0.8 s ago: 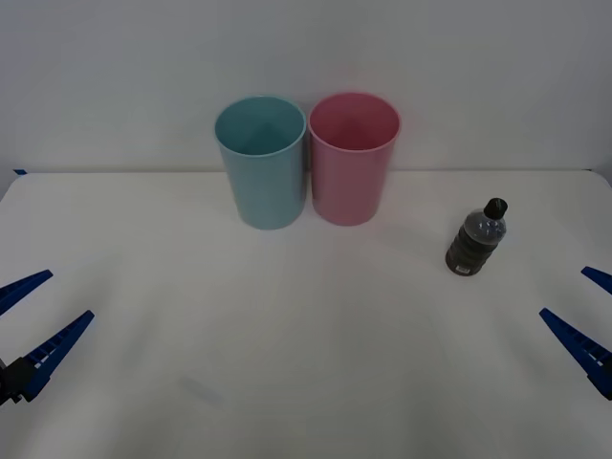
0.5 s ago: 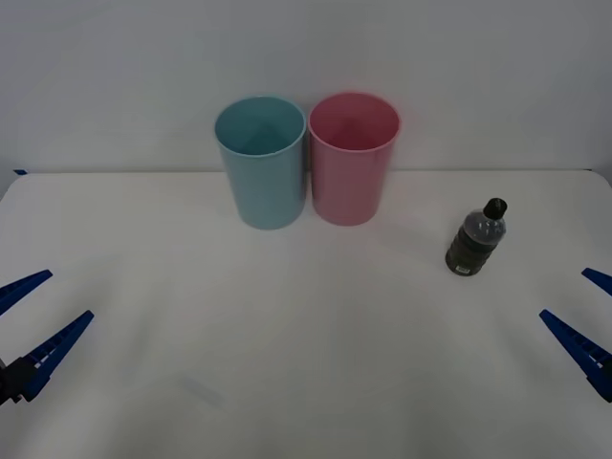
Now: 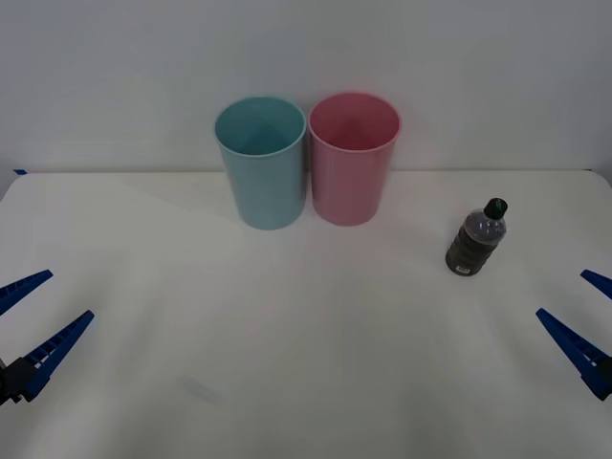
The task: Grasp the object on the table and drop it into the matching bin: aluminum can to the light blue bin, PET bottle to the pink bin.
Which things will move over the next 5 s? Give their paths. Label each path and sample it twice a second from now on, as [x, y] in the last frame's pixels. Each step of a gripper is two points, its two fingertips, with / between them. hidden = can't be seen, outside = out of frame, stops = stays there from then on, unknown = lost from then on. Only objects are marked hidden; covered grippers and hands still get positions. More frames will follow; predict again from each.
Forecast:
dark-labelled PET bottle with black cap: [476, 239] [476, 239] [476, 239] [476, 239] [476, 239] [476, 239] [476, 239] [474, 238] [473, 234] [479, 216] [490, 183]
right gripper: [538, 311]/[582, 273] [525, 306]/[578, 277] [506, 297]/[559, 272] [487, 286]/[539, 266] [467, 271]/[518, 253] [452, 253]/[501, 237] [441, 241]/[489, 225] [446, 234]/[481, 225] [451, 230]/[477, 224] [457, 213]/[482, 207] [464, 181]/[490, 173]

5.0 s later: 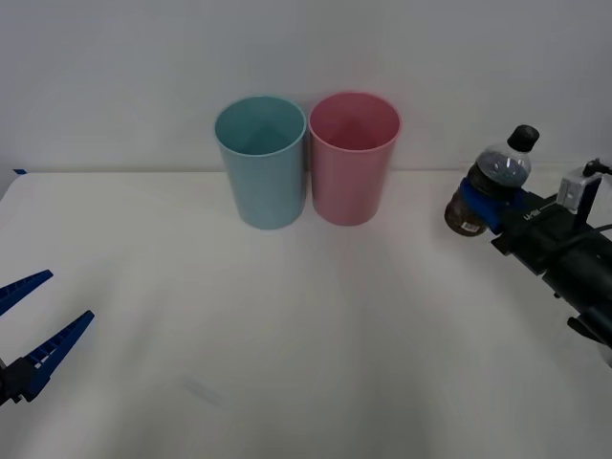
dark-labelled PET bottle with black cap: [490, 183] [500, 132] [456, 102] [409, 72] [376, 60] [362, 94] [361, 154] hidden hidden hidden hidden
right gripper: [464, 181]/[490, 173] [470, 134]/[497, 125] [428, 103]/[455, 93] [383, 72]/[410, 62] [351, 60]/[379, 50] [332, 66]/[368, 50] [336, 84]/[386, 56] [379, 123]/[428, 88] [437, 176]/[484, 132] [493, 235]/[538, 183] [528, 290]/[573, 235]

